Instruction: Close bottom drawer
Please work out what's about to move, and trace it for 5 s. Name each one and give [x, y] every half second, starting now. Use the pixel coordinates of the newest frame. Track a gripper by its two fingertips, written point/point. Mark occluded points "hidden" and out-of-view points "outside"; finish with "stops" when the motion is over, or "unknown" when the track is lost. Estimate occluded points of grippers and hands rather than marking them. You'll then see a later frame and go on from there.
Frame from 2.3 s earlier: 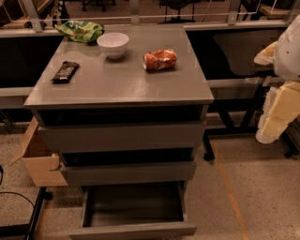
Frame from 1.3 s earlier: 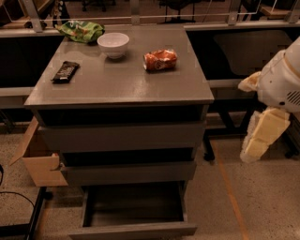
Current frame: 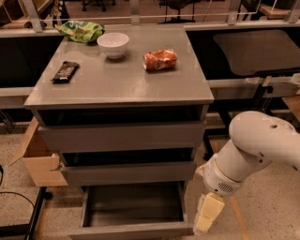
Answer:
robot gripper: [199, 232]/[197, 171] [196, 235]/[195, 178] [188, 238]/[189, 191] [182, 238]/[182, 204] [178, 238]/[178, 211] [176, 238]/[176, 216] [173, 238]/[174, 221] [172, 238]/[174, 224] [170, 238]/[172, 226] [168, 238]/[170, 228] [166, 238]/[169, 231]

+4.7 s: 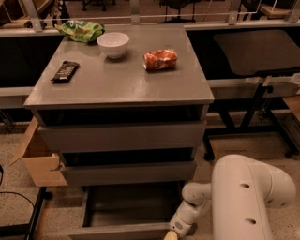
gray bottom drawer: [133, 210] [133, 210] [133, 210] [133, 210] [133, 210] [133, 209] [133, 205] [133, 198] [133, 198] [133, 193] [133, 188]
robot gripper: [167, 238]/[169, 228] [167, 238]/[169, 232] [166, 238]/[168, 234] [165, 238]/[168, 234] [165, 238]/[167, 233] [162, 238]/[165, 229] [161, 238]/[165, 225] [159, 233]/[163, 221] [158, 229]/[162, 217] [157, 220]/[160, 210] [155, 210]/[159, 202]

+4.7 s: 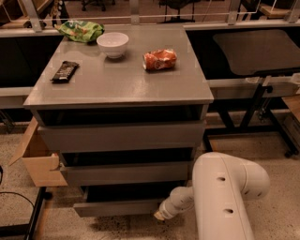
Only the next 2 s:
gray bottom drawer: [133, 192] [133, 186] [133, 184] stops
robot gripper: [156, 217]/[160, 207] [155, 207]/[158, 199] [155, 205]/[158, 197] [156, 206]/[159, 198] [157, 208]/[160, 199]

